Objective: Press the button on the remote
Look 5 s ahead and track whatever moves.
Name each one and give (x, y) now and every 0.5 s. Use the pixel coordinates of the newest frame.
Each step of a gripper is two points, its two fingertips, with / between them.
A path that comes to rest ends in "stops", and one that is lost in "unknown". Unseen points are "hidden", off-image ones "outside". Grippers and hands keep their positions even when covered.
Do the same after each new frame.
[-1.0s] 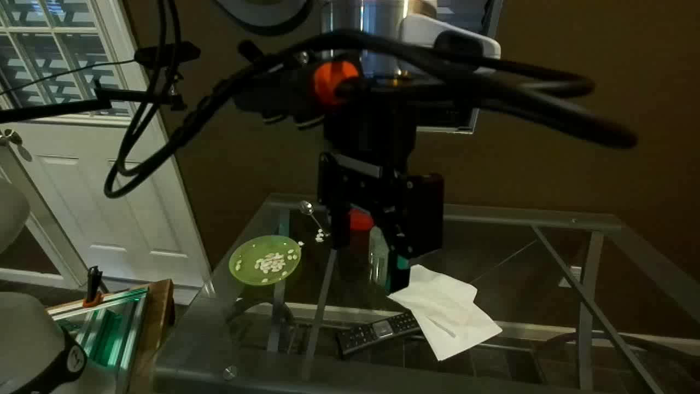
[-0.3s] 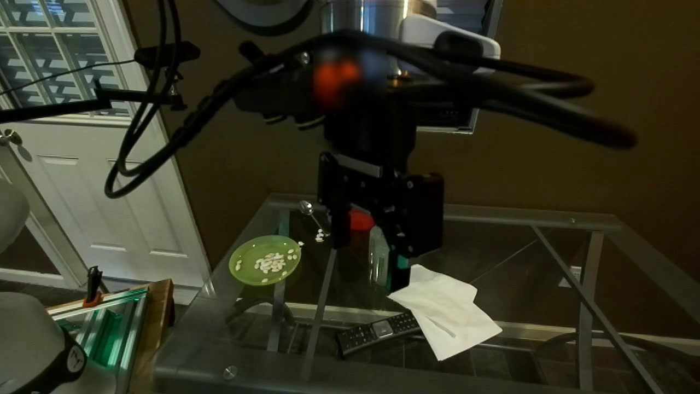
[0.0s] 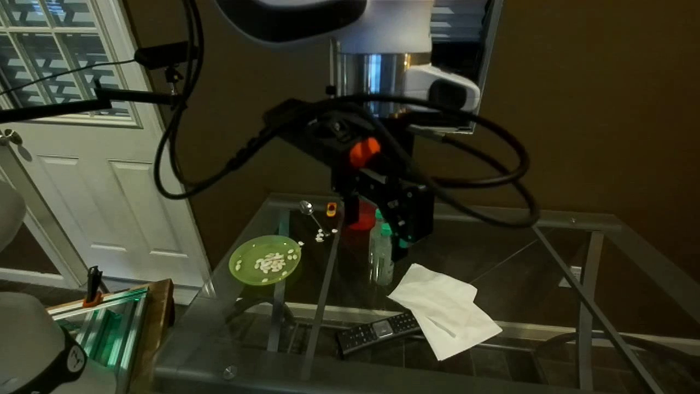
gripper: (399, 261)/(355, 228) (377, 272)/(359, 246) (385, 294)/(383, 290) (399, 307)/(399, 306) (403, 310)/(403, 310) (399, 314)/(399, 314) (404, 320)/(404, 320) stops

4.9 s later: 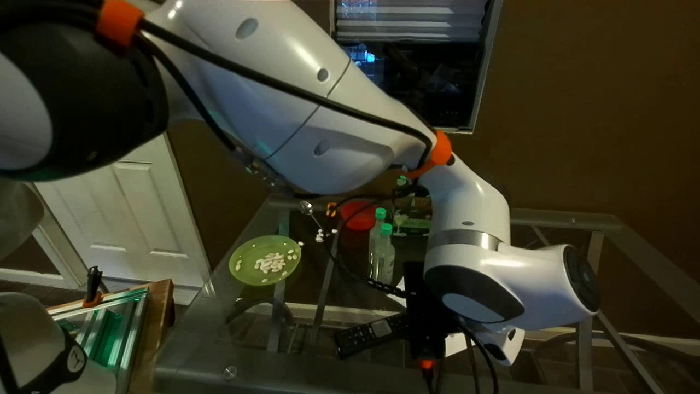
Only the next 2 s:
gripper: (404, 323)/(404, 323) (408, 319)/(408, 319) (406, 299)/(406, 298) (411, 305)/(396, 287) (410, 285)/(381, 258)

